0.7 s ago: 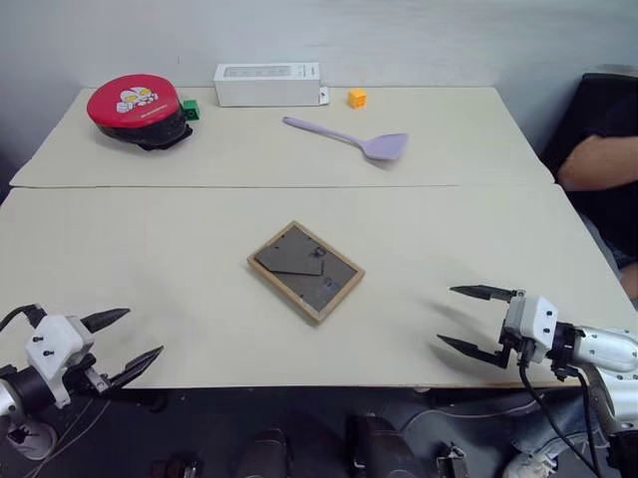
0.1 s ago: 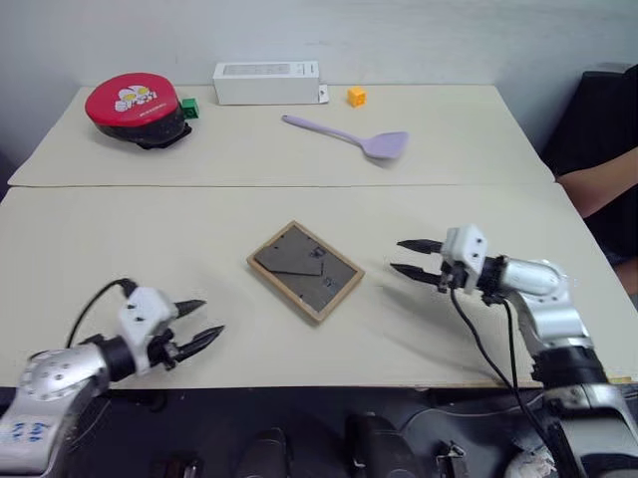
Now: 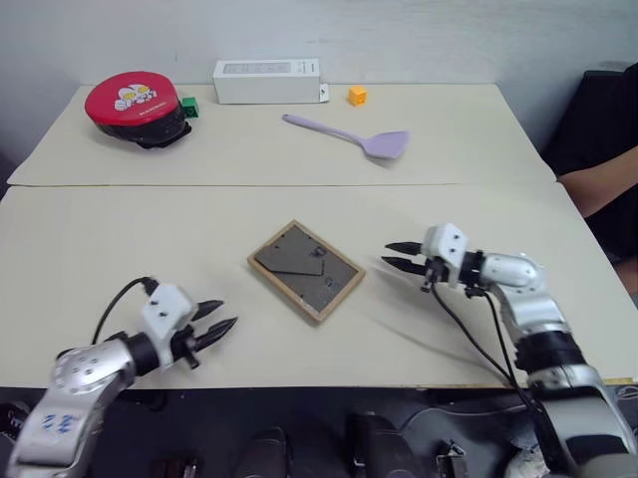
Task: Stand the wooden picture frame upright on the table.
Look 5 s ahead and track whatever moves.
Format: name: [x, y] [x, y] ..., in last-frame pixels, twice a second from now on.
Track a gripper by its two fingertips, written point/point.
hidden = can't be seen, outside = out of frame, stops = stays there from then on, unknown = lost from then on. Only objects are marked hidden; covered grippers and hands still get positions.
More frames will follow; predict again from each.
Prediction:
wooden picture frame: [306, 272] [309, 277] [312, 282] [311, 284] [313, 283] [319, 275] [314, 255] [317, 250] [322, 249] [321, 257] [320, 267]
left gripper: [223, 302]/[238, 318] [254, 293]/[261, 301] [273, 288]/[273, 292] [272, 297]/[266, 303] [289, 301]/[278, 310] [303, 292]/[298, 297] [299, 281]/[296, 285] [300, 280]/[297, 284] [303, 281]/[300, 286] [299, 285]/[295, 289] [296, 286]/[293, 290]
right gripper: [385, 246]/[381, 257] [364, 272]/[363, 278] [351, 293]/[351, 297] [350, 299]/[350, 302] [351, 301]/[351, 304] [354, 302]/[354, 305] [369, 260]/[364, 282] [359, 251]/[358, 285] [342, 253]/[346, 298] [357, 237]/[357, 289] [377, 217]/[371, 267]

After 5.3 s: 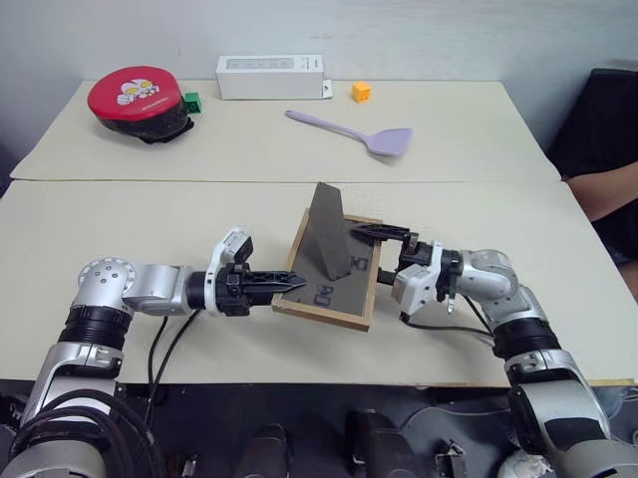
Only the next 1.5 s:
wooden picture frame: [330, 267] [323, 255] [374, 179] [379, 192]
left gripper: [306, 282]/[301, 287] [302, 257]/[294, 281] [201, 224]/[223, 251] [248, 246]/[263, 292]
right gripper: [350, 230]/[351, 269] [349, 227]/[350, 245] [377, 207]/[367, 221] [374, 224]/[371, 229]

